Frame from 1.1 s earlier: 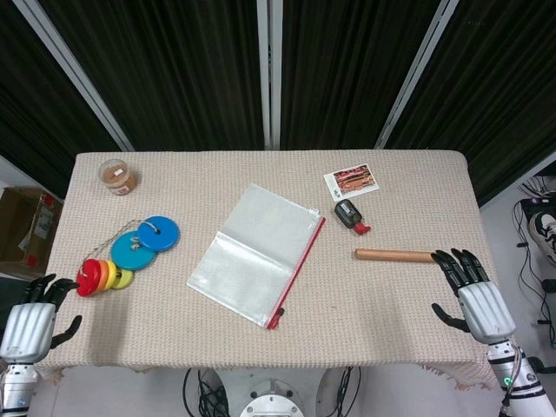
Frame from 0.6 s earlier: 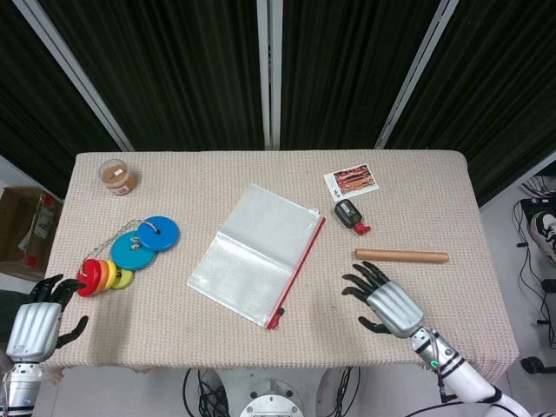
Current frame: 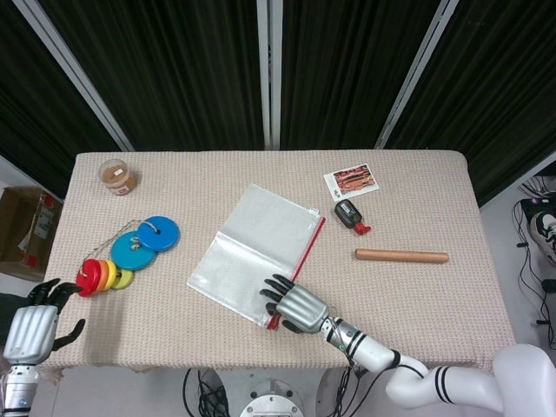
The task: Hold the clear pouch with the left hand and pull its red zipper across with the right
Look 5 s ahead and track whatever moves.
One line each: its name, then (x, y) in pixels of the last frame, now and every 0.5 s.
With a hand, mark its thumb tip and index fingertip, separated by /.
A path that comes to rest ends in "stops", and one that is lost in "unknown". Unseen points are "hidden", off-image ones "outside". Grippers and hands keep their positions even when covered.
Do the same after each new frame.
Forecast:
clear pouch with red zipper: (258, 255) (258, 257) (258, 257) (258, 255) (255, 248) (251, 238) (250, 234) stops
left robot hand: (83, 321)/(81, 289) (83, 322)/(81, 291) (85, 322)/(82, 291) (116, 318)/(116, 283) (172, 307)/(178, 268) (215, 291)/(222, 256) (222, 277)/(223, 253) (223, 269)/(222, 255) (223, 268)/(220, 258) (220, 266)/(217, 259) (216, 264)/(214, 258)
right robot hand: (282, 321)/(269, 311) (281, 323)/(270, 315) (280, 321)/(271, 313) (271, 313)/(261, 304) (251, 294)/(239, 282) (231, 271)/(218, 256) (229, 264)/(218, 250) (229, 263)/(219, 250) (231, 263)/(221, 252) (237, 262)/(228, 251) (246, 259)/(238, 249)

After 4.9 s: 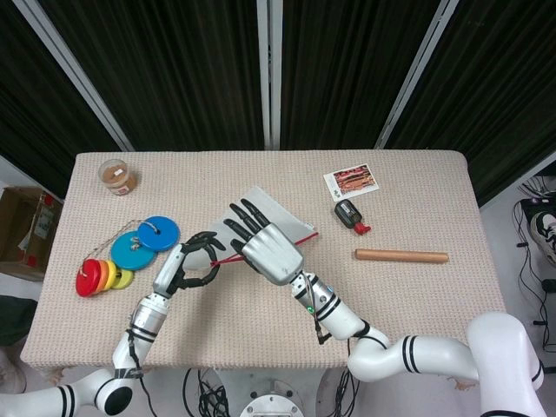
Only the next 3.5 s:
clear pouch with red zipper: (249, 234) (246, 234) (247, 234) (262, 241) (268, 242) (268, 239) (268, 244) (270, 248)
left robot hand: (217, 265)/(215, 259) (213, 261)/(209, 255) (205, 253)/(201, 248) (196, 252)/(192, 246) (193, 251)/(189, 245) (193, 255)/(193, 243) (171, 266)/(175, 238) (138, 275)/(137, 236)
right robot hand: (244, 259)/(235, 249) (255, 258)/(247, 248) (267, 254)/(260, 246) (313, 255)/(309, 248) (349, 258)/(346, 252) (362, 263)/(360, 257) (373, 276)/(367, 253) (389, 288)/(378, 241)

